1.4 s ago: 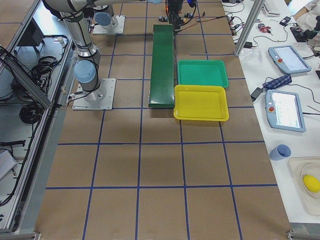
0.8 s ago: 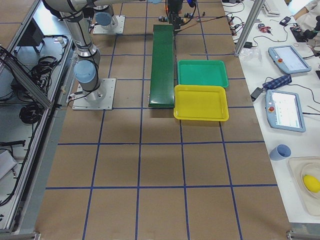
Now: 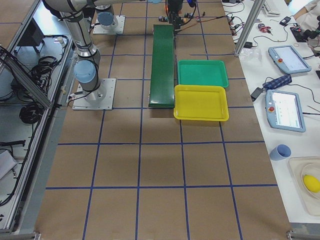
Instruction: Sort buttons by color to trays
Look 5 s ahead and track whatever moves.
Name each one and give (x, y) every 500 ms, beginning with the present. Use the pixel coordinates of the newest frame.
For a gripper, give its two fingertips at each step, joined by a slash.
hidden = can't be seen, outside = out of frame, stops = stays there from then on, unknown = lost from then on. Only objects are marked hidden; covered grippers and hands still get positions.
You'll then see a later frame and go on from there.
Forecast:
robot's left gripper: outside outside outside outside/(179, 3) (178, 1)/(180, 7) (178, 4)/(179, 9) (177, 4)/(179, 9) (177, 5)/(178, 10) (177, 5)/(178, 10) (177, 6)/(178, 11) (177, 9)/(177, 11)

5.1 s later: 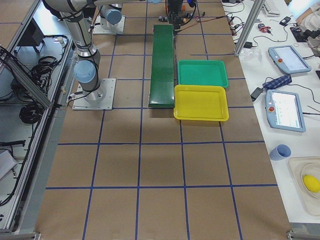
orange cylinder: (182, 7) hidden hidden hidden hidden (165, 25) (163, 27) (162, 29) (162, 31) (162, 33) hidden
robot's left gripper: (177, 8)/(178, 11) (179, 4)/(178, 7) (174, 7)/(171, 9) (172, 11)/(167, 13) (168, 18)/(163, 19) (166, 24)/(160, 24) (164, 26)/(158, 26) (165, 26)/(155, 26) (167, 16)/(156, 18) outside/(161, 3) outside
robot's right gripper: (171, 24)/(175, 34) (171, 24)/(175, 34) (171, 24)/(175, 34) (171, 24)/(175, 34) (171, 24)/(175, 34) (171, 24)/(175, 34) (171, 24)/(175, 33) (169, 24)/(173, 33) (168, 26)/(172, 36) (164, 36)/(168, 46) (162, 42)/(168, 52)

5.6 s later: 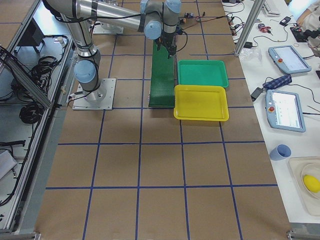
robot's left gripper: outside/(170, 0) (169, 0)/(169, 5) (168, 3)/(168, 8) (168, 3)/(168, 8) (167, 4)/(168, 9) (167, 5)/(167, 10) (167, 5)/(167, 10) (167, 6)/(167, 11) (167, 7)/(167, 11) (168, 3)/(169, 7) (173, 3)/(172, 7)
robot's right gripper: (158, 50)/(168, 58) (157, 59)/(168, 65) (158, 67)/(171, 70) (158, 74)/(171, 74) (158, 77)/(171, 77) (156, 83)/(170, 83) (155, 84)/(169, 84) (153, 84)/(167, 84) stops

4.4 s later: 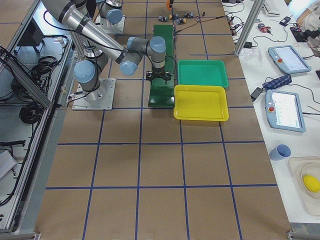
orange cylinder: (169, 5) (168, 10) (166, 15) (165, 20) (164, 25) (164, 27) (165, 29) (164, 30) (164, 32) (164, 34) (164, 35)
robot's left gripper: (168, 4)/(169, 8) (173, 2)/(172, 6) (169, 11)/(168, 15) (164, 18)/(164, 23) (164, 22)/(164, 27) (164, 21)/(164, 27) (164, 15)/(165, 20) (172, 3)/(173, 8) (173, 4)/(175, 9) (175, 9)/(178, 14) (177, 14)/(180, 20)

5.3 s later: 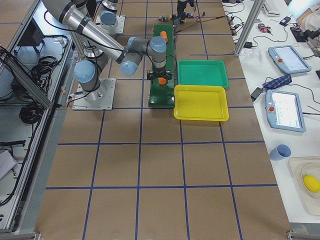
orange cylinder: (162, 79) (162, 81) (162, 83) (162, 85) (162, 87) (162, 90) (162, 92) (162, 95) (162, 97) (162, 103) (163, 114)
yellow push button: (181, 22) (181, 19) (179, 17) (175, 17) (170, 19) (166, 21) (166, 25) (166, 28) (166, 30) (167, 32) (167, 33)
robot's left gripper: (177, 17)/(180, 23) (178, 20)/(180, 22) (179, 13)/(180, 15) (174, 12)/(175, 14) (165, 19)/(165, 21) (165, 22)/(165, 24) (165, 22)/(165, 26) (165, 15)/(165, 21) (170, 4)/(170, 9) (177, 2)/(177, 7) (184, 3)/(183, 9)

